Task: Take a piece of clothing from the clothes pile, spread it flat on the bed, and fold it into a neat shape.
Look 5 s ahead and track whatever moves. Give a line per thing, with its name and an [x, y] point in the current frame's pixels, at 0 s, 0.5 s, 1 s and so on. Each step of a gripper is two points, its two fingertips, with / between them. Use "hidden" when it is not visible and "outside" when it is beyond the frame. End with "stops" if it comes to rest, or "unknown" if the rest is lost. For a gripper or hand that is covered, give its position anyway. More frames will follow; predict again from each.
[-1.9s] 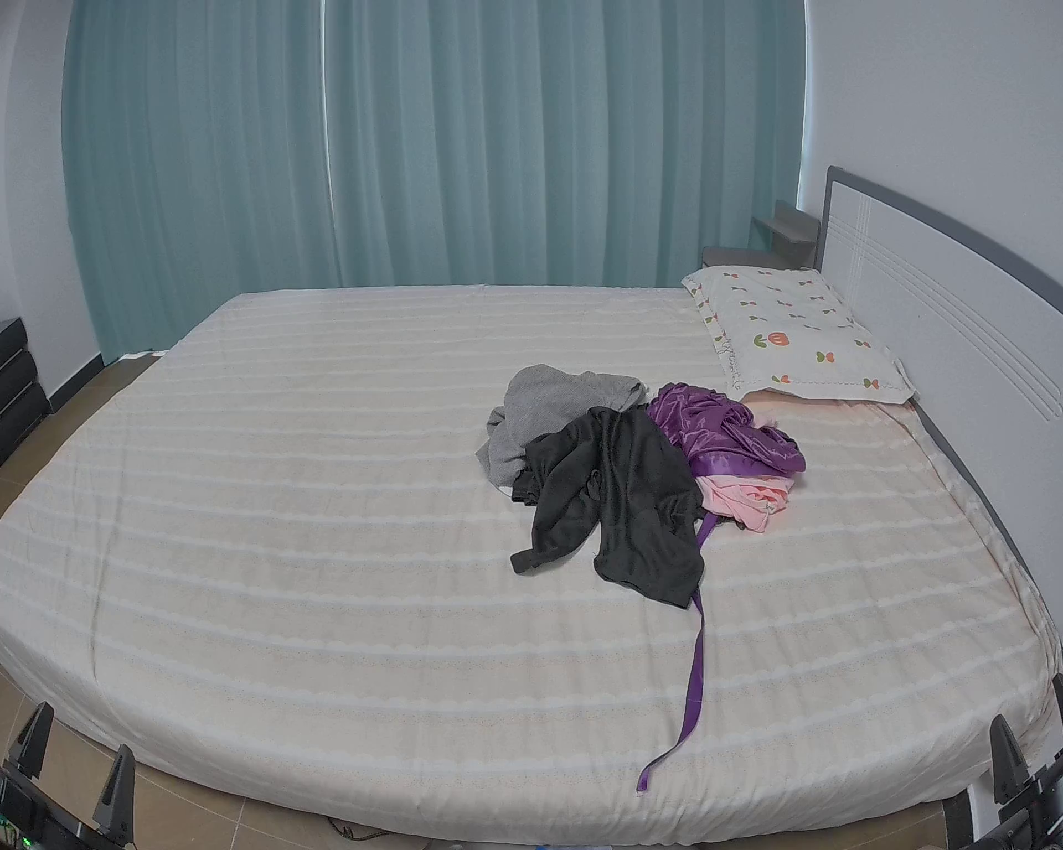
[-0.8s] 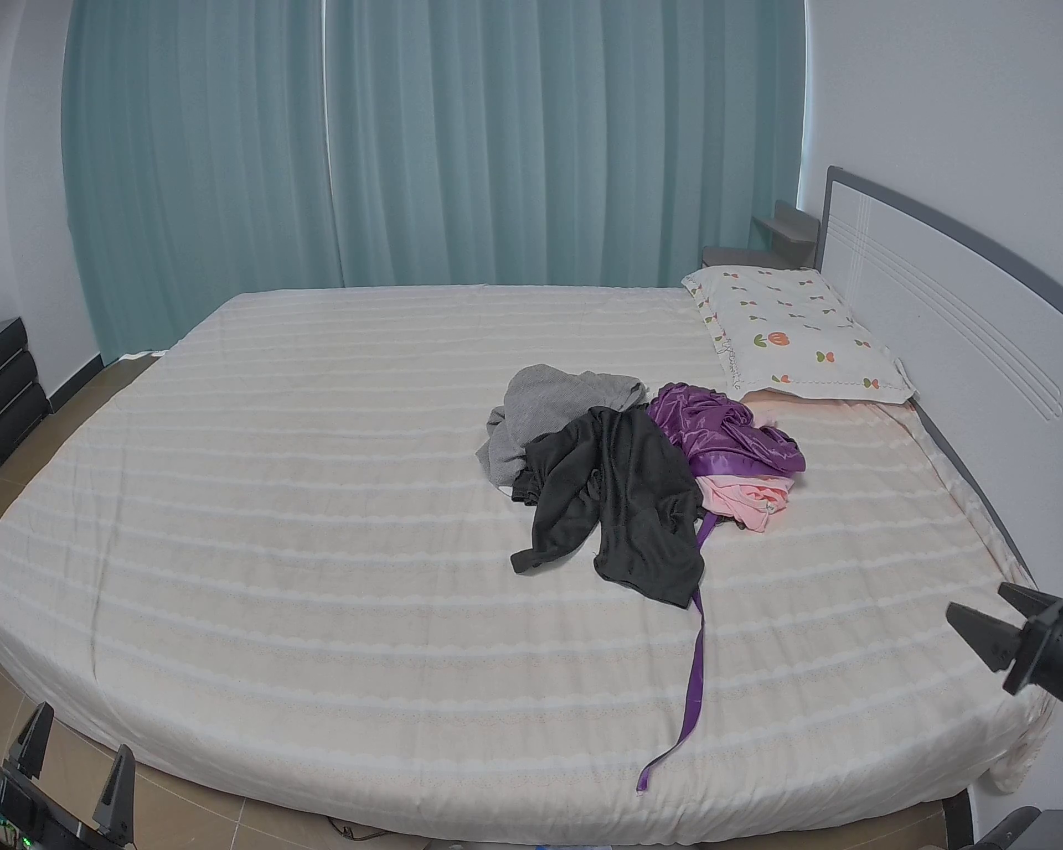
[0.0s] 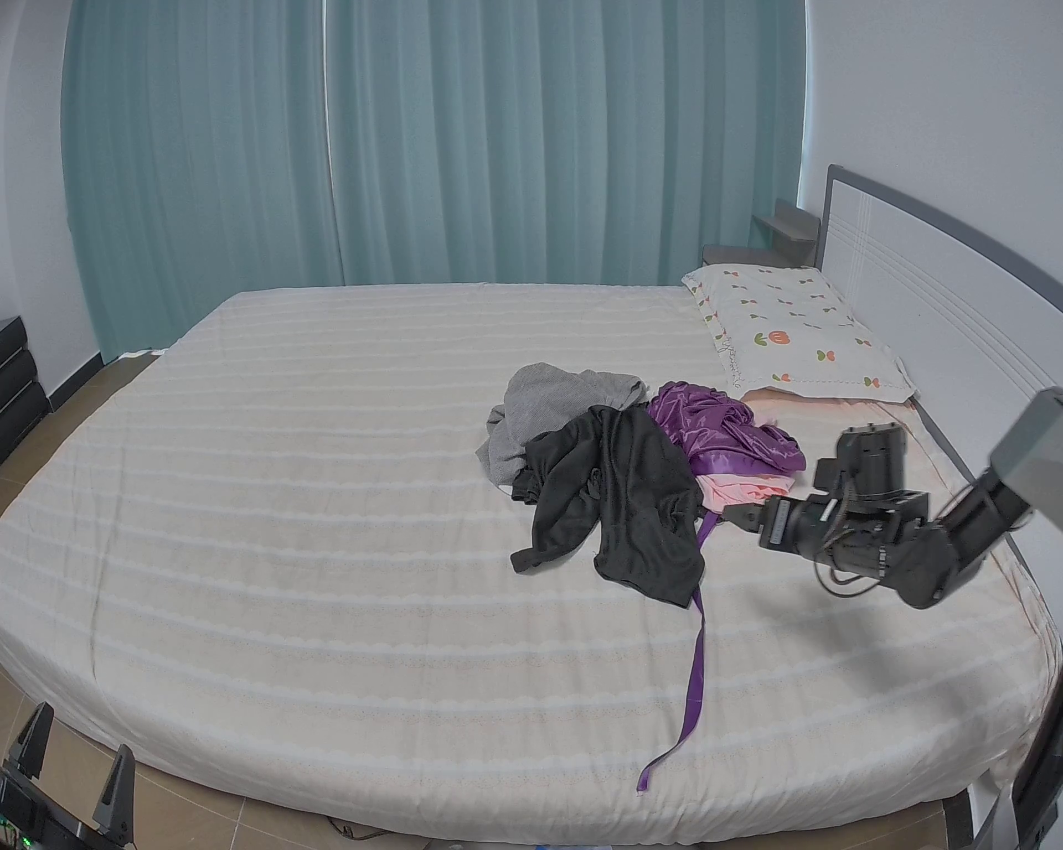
black T-shirt: [616, 496] [616, 496] [616, 496] [616, 496] [614, 495] [613, 493] [609, 496] [621, 506] [638, 510] stops
robot's left gripper: [52, 707]/[127, 749] [52, 707]/[127, 749] [52, 707]/[127, 749] [52, 707]/[127, 749] [52, 707]/[127, 749] [52, 707]/[127, 749] [52, 707]/[127, 749] [52, 707]/[128, 749] [24, 675]/[85, 722] [72, 591]/[132, 616] [213, 569]/[286, 575]
robot's right gripper: [727, 516]/[790, 529] [618, 546]/[677, 571] [625, 573]/[684, 603] [631, 575]/[689, 606] [633, 557]/[672, 578] [647, 564]/[650, 567] [657, 539]/[661, 542] [685, 474]/[688, 477] [691, 437]/[694, 441] [691, 437]/[694, 441] [701, 432]/[705, 436]

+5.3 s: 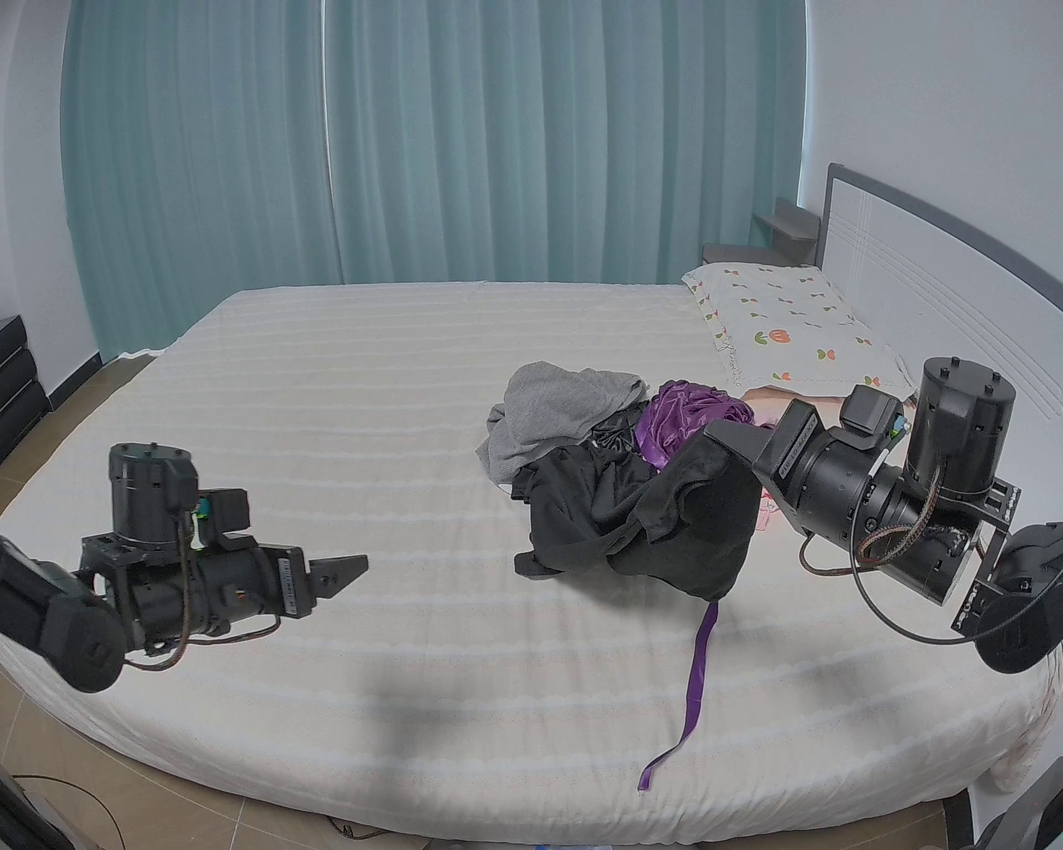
black T-shirt: [649, 511] [655, 504] [660, 494] [667, 489] [669, 488] [669, 488] [674, 501] [665, 520] [630, 489] [589, 560] [578, 587]
robot's left gripper: [284, 556]/[363, 563] [363, 557]/[443, 567] [418, 573]/[495, 583] [481, 594]/[558, 607] [497, 607]/[572, 621] [518, 591]/[591, 606] [534, 577]/[539, 578] [487, 532]/[491, 531] [371, 390]/[375, 387] [367, 523]/[371, 520] [377, 588]/[381, 586]
robot's right gripper: [713, 430]/[716, 434] [724, 429]/[727, 433] [737, 406]/[739, 411] [738, 385]/[741, 389] [727, 374]/[730, 378] [701, 343]/[704, 347] [742, 341]/[744, 345] [761, 392]/[764, 395] [774, 330]/[777, 334] [737, 478]/[741, 480] [717, 547]/[720, 550]

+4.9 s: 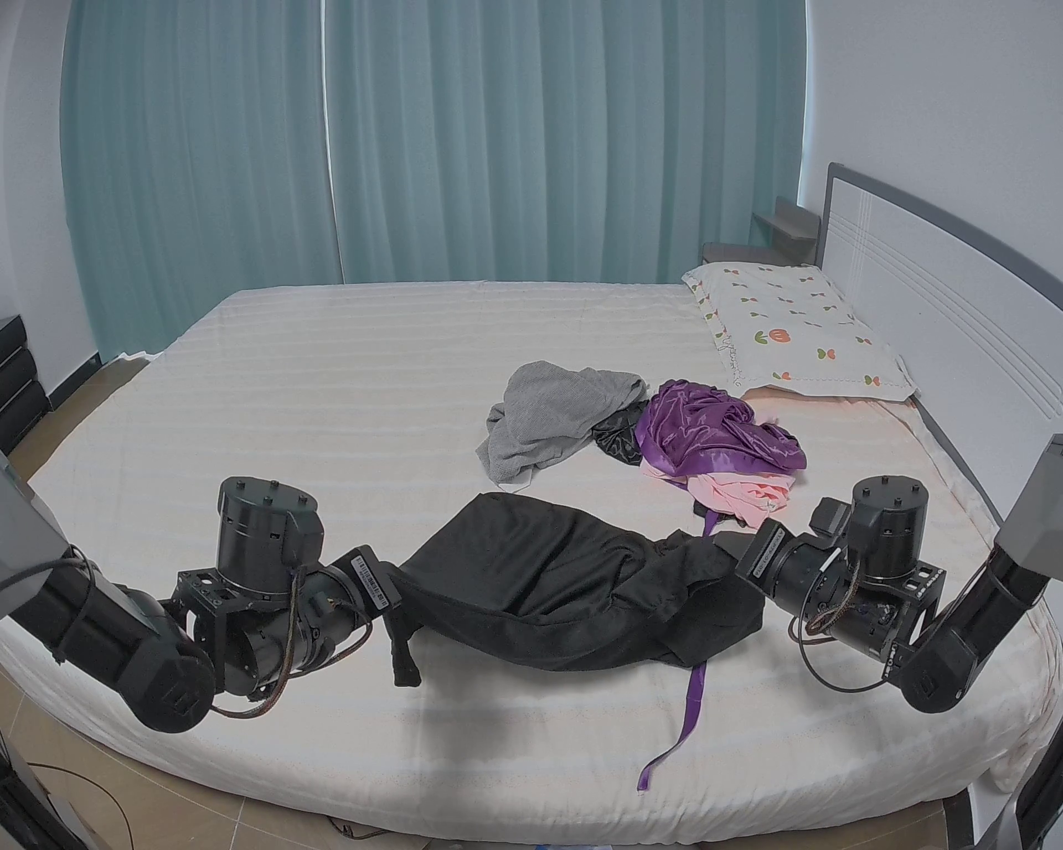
black T-shirt: [581, 588] [565, 583] [560, 574] [577, 581] [592, 590] [599, 603] [600, 609] [599, 619] [595, 607] [591, 578] [584, 511]
robot's left gripper: [378, 582]/[382, 579] [380, 591]/[384, 588] [384, 577]/[387, 574] [379, 577]/[383, 574] [370, 581]/[373, 578] [367, 588]/[371, 584] [369, 589]/[373, 586] [358, 596]/[362, 592] [349, 603]/[352, 600] [310, 568]/[314, 565] [264, 403]/[268, 398]
robot's right gripper: [720, 539]/[723, 542] [713, 555]/[716, 557] [712, 555]/[716, 557] [716, 548]/[719, 550] [732, 525]/[735, 528] [730, 528]/[734, 531] [733, 526]/[736, 529] [742, 532]/[746, 534] [775, 530]/[778, 532] [861, 475]/[862, 478] [932, 261]/[934, 268]

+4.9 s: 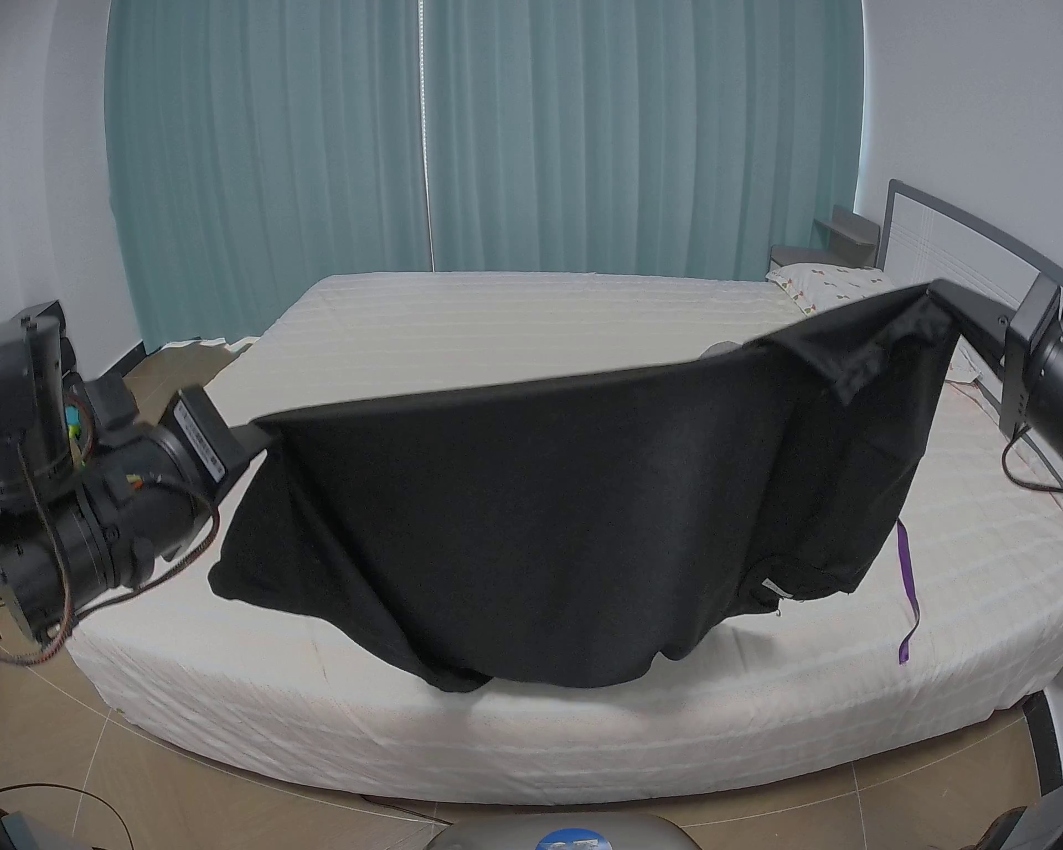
black T-shirt: [588, 506] [570, 529] [570, 580] [575, 635] [575, 652] [575, 651] [576, 646] [577, 639] [581, 620] [553, 619] [546, 623]
robot's left gripper: [267, 436]/[271, 432] [319, 384]/[323, 380] [374, 426]/[377, 423] [415, 505]/[418, 503] [376, 545]/[431, 504] [355, 578]/[410, 532] [336, 658]/[389, 602] [327, 690]/[376, 632] [335, 696]/[381, 635] [331, 705]/[380, 649] [367, 729]/[432, 688]
robot's right gripper: [936, 287]/[937, 293] [826, 301]/[829, 306] [766, 371]/[769, 375] [732, 464]/[735, 468] [715, 483]/[760, 525] [730, 517]/[772, 566] [748, 586]/[789, 633] [753, 620]/[795, 665] [747, 619]/[787, 668] [744, 628]/[785, 676] [738, 629]/[778, 675]

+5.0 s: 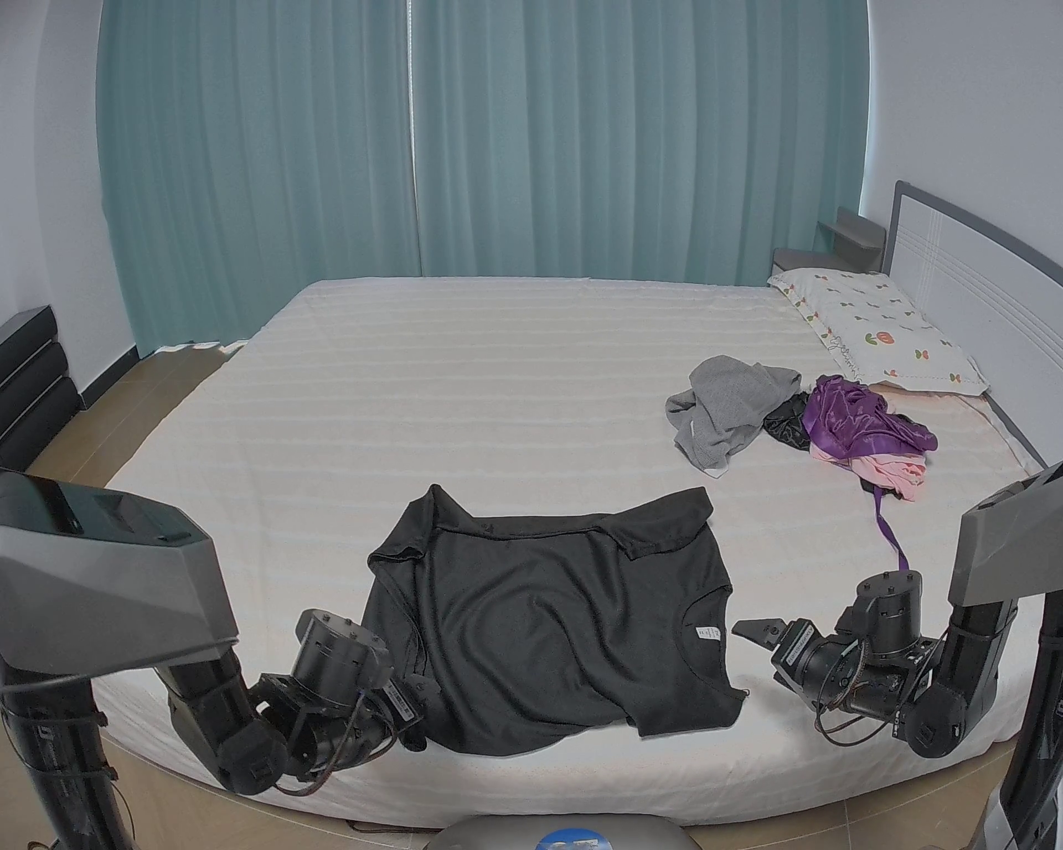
black T-shirt: [546, 623] [546, 623] [541, 623] [537, 621] [533, 620] [530, 618] [528, 609] stops
robot's left gripper: [367, 729]/[432, 688] [400, 727]/[408, 724] [343, 723]/[347, 721] [296, 706]/[298, 703] [271, 690]/[273, 687] [272, 691]/[275, 688] [276, 677]/[279, 673] stops
robot's right gripper: [738, 629]/[778, 675] [737, 633]/[777, 678] [734, 638]/[775, 683] [709, 655]/[757, 689] [691, 673]/[747, 696] [716, 673]/[720, 675] [713, 588]/[716, 590] [697, 549]/[703, 553] [678, 548]/[728, 579] [668, 620]/[725, 634] [644, 618]/[704, 629]

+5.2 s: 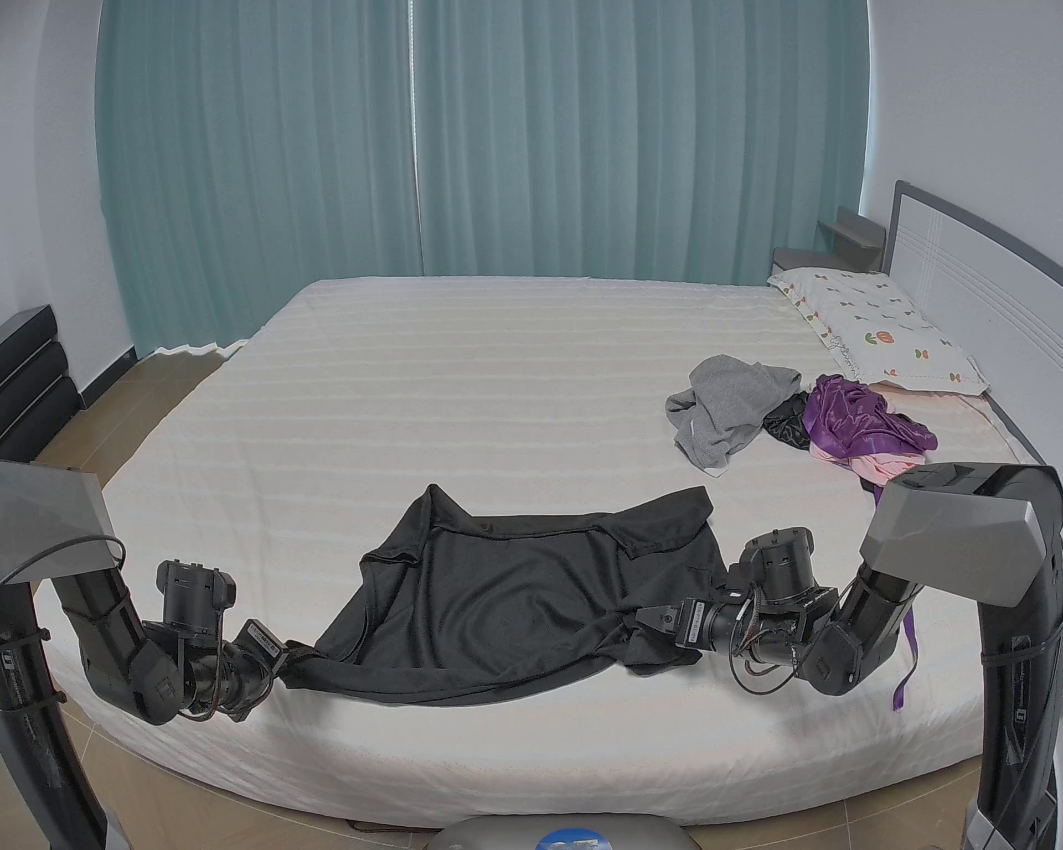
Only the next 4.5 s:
black T-shirt: [528, 604] [528, 604] [531, 604] [538, 607] [543, 628] [545, 648] [546, 657] [546, 657] [546, 673] [546, 680]
robot's left gripper: [280, 669]/[283, 666] [280, 669]/[283, 666] [280, 672]/[282, 669] [265, 675]/[267, 672] [238, 691]/[242, 689] [257, 742]/[261, 741] [263, 742]/[325, 713] [266, 703]/[319, 660] [268, 686]/[319, 641] [304, 638]/[358, 591]
robot's right gripper: [642, 615]/[702, 626] [648, 619]/[689, 627] [688, 619]/[692, 620] [736, 623]/[740, 624] [780, 669]/[784, 670] [785, 705]/[789, 706] [732, 678]/[787, 691] [734, 642]/[779, 678] stops

